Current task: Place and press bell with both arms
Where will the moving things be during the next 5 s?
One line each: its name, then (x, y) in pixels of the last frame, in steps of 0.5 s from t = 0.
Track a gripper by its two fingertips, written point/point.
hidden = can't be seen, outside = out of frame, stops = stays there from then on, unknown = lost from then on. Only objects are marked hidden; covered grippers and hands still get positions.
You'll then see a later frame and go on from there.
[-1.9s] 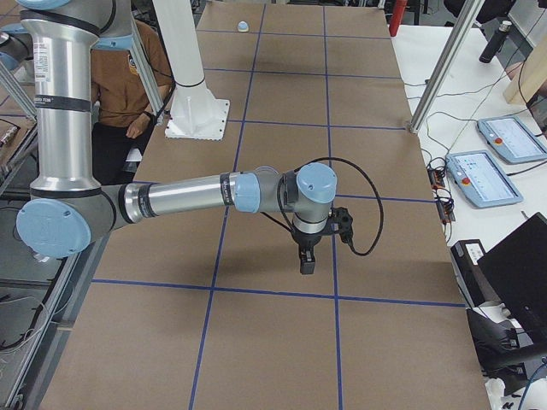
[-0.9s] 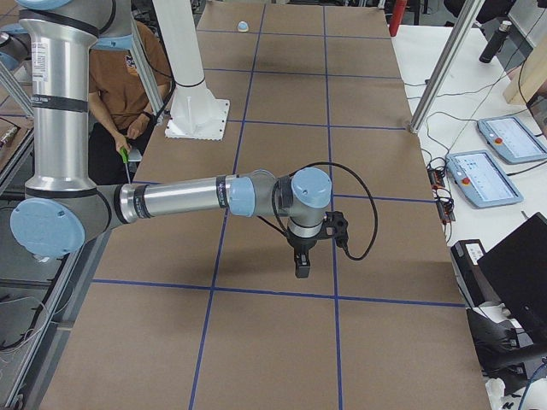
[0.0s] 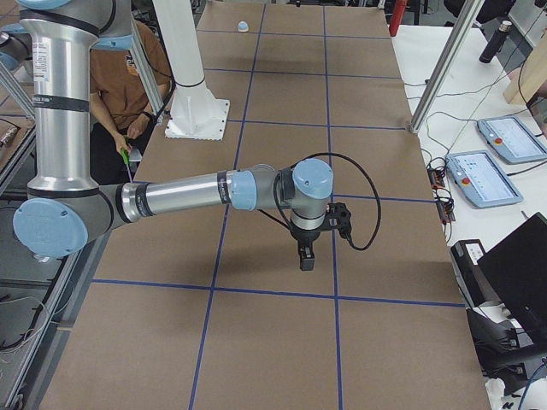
robot's left gripper: (296, 4)/(293, 10) (278, 15)/(275, 21) (259, 21)/(256, 27) (250, 21)/(247, 28) (246, 22)/(242, 29) (245, 27)/(241, 34) (243, 29)/(239, 36) stops

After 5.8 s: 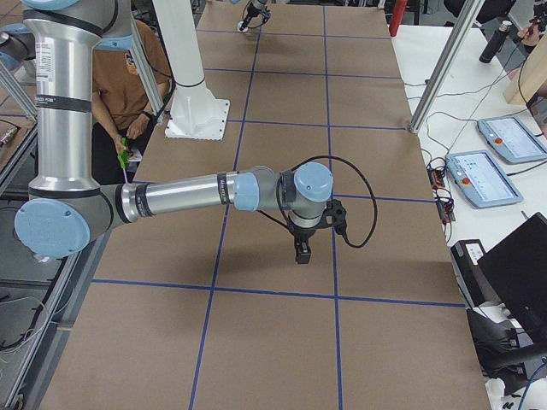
small blue and white bell: (243, 26) (243, 26) (248, 30) (256, 34) (270, 41) (291, 49) (301, 65) (303, 86) (304, 108) (299, 119) (298, 121)
robot's left gripper: (240, 28)/(236, 34) (239, 29)/(236, 34) (238, 32)/(235, 35) (247, 38)/(244, 41) (268, 44)/(265, 47) (290, 50)/(288, 55) (301, 65)/(300, 71) (306, 93)/(306, 101) (298, 112)/(299, 122) (295, 118)/(295, 127) (295, 118)/(295, 127)

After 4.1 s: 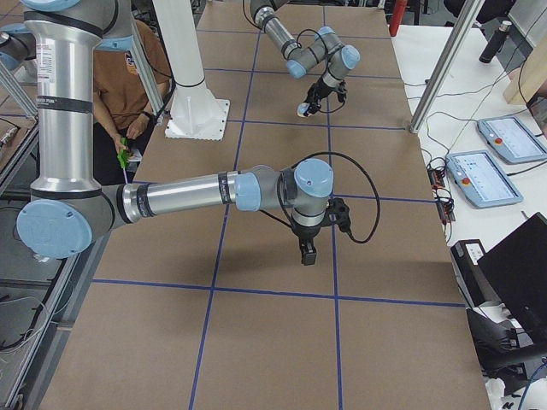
small blue and white bell: (304, 110) (298, 120) (298, 121) (298, 122) (298, 122) (298, 122) (298, 122) hidden hidden hidden (298, 122)
robot's left gripper: (297, 113)/(298, 123) (295, 118)/(295, 127) (295, 118)/(295, 127) (295, 118)/(296, 127) (295, 118)/(296, 128) (299, 113)/(300, 125) (308, 87)/(309, 97) (302, 56)/(302, 63) (301, 34)/(299, 40) (302, 29)/(300, 35) (302, 28)/(300, 35)
robot's right gripper: (298, 234)/(304, 261) (297, 235)/(304, 262) (297, 235)/(304, 262) (298, 234)/(305, 261) (299, 233)/(306, 260) (305, 227)/(313, 253) (317, 198)/(331, 220) (318, 147)/(324, 167) (298, 117)/(298, 134) (291, 115)/(291, 117) (295, 118)/(295, 118)

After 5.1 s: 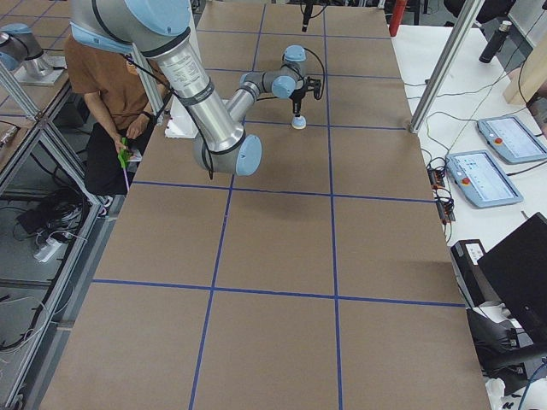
robot's left gripper: (301, 28)/(300, 35) (301, 29)/(299, 35) (301, 28)/(299, 35) (301, 28)/(299, 34) (302, 22)/(299, 28) (304, 8)/(300, 14) (302, 1)/(298, 7) outside/(295, 5) outside/(291, 3) stops
robot's right gripper: (297, 118)/(297, 118) (299, 121)/(299, 121) (302, 118)/(302, 118) (305, 126)/(305, 126) (311, 168)/(311, 171) (308, 205)/(313, 226) (295, 232)/(301, 259) (296, 240)/(301, 268) (296, 248)/(299, 276) (295, 250)/(298, 279) (292, 250)/(295, 279)

